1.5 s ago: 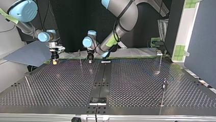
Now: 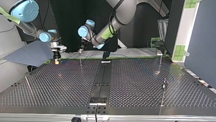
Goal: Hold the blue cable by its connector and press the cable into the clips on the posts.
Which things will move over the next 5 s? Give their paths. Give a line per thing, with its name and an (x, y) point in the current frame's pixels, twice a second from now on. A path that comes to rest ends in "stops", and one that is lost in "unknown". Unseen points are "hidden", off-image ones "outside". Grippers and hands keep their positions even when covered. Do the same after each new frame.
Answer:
blue cable: (123, 55) (123, 55) (123, 55) (123, 55) (123, 55) (124, 54) (126, 53) (126, 52) (126, 51) stops
robot's left gripper: (82, 51) (82, 50) (83, 49) (83, 49) (83, 49) (84, 47) (84, 47) (83, 41) (85, 35) (82, 39) (86, 43)
robot's right gripper: (59, 62) (59, 62) (59, 62) (59, 62) (59, 62) (64, 53) (65, 50) (66, 49) stops

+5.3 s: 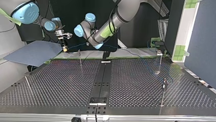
robot's left gripper: (89, 43) (89, 45) (90, 46) (94, 42) (92, 42) (90, 46) (93, 43) (93, 45) (95, 46) (98, 43) (97, 42)

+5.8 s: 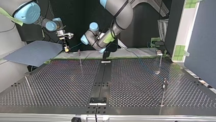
blue cable: (126, 49) (125, 48) (124, 46) (124, 46) (124, 47) (124, 49) (124, 50) (123, 51) (123, 52) (123, 54) (122, 55)
robot's left gripper: (97, 42) (95, 44) (91, 44) (92, 40) (89, 45) (88, 48) (87, 50) (87, 53) (87, 56) (88, 57) (90, 56)
robot's right gripper: (68, 50) (66, 50) (64, 50) (63, 52) (62, 53) (61, 53) (61, 54) (60, 55) (60, 55) stops

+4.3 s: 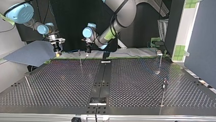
blue cable: (123, 53) (122, 55) (121, 57) (119, 59) (118, 60) (118, 60) (118, 59) (119, 58) (119, 56) stops
robot's left gripper: (87, 56) (89, 57) (90, 55) (90, 57) (90, 60) (90, 60) (89, 58) (85, 54) (82, 50) stops
robot's right gripper: (60, 55) (58, 56) (58, 56) (55, 57) (53, 59) (51, 60) (52, 60) (53, 60) stops

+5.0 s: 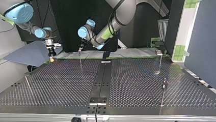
robot's left gripper: (81, 49) (81, 49) (80, 49) (81, 52) (86, 52) (90, 48) (94, 44) (96, 44) (99, 43) (101, 41) (107, 38)
robot's right gripper: (54, 60) (54, 60) (54, 60) (55, 60) (56, 60) (56, 60) (57, 60) (57, 60) (56, 60) (52, 62) (51, 62)

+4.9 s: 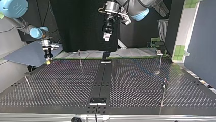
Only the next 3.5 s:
blue cable: (118, 55) (119, 54) (121, 53) stops
robot's left gripper: (106, 39) (110, 34) (114, 29) (116, 25) stops
robot's right gripper: (50, 62) (54, 62) (58, 63) (62, 63) stops

